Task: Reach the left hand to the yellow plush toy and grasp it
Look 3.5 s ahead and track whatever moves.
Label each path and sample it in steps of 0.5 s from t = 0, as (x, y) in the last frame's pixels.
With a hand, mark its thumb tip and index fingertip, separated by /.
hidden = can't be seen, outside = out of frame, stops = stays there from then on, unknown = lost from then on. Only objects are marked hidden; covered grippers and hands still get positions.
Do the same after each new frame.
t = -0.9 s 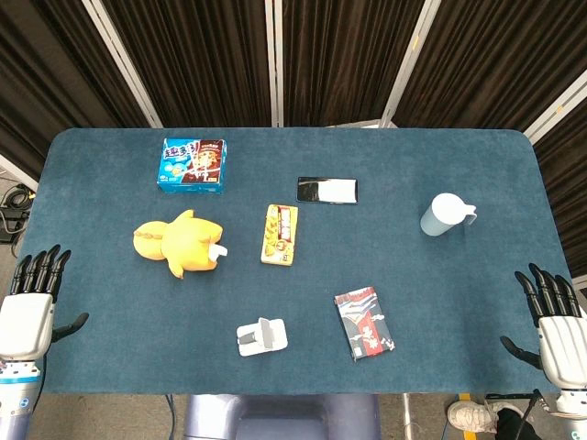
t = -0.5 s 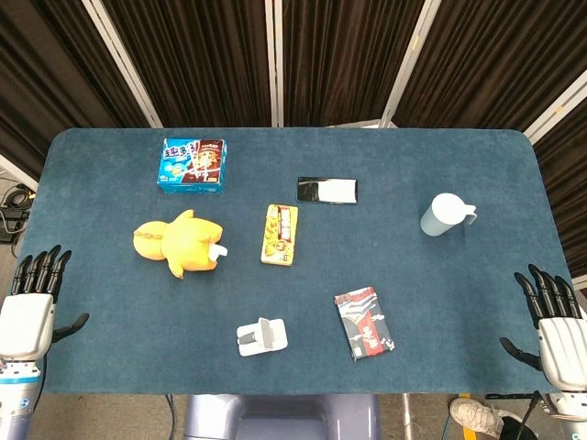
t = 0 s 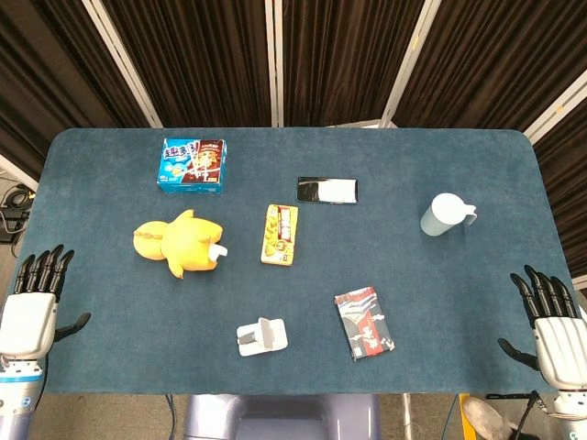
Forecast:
yellow plush toy: (181, 243) (181, 243) (181, 243) (181, 243) (184, 244) (192, 247) (185, 247) (171, 241)
left hand: (89, 314)/(73, 250) (100, 276)/(113, 233) (131, 262)/(148, 220) (157, 254)/(176, 212) (175, 257)/(194, 217) (195, 267)/(217, 228) (183, 265)/(203, 227) (156, 257)/(174, 217)

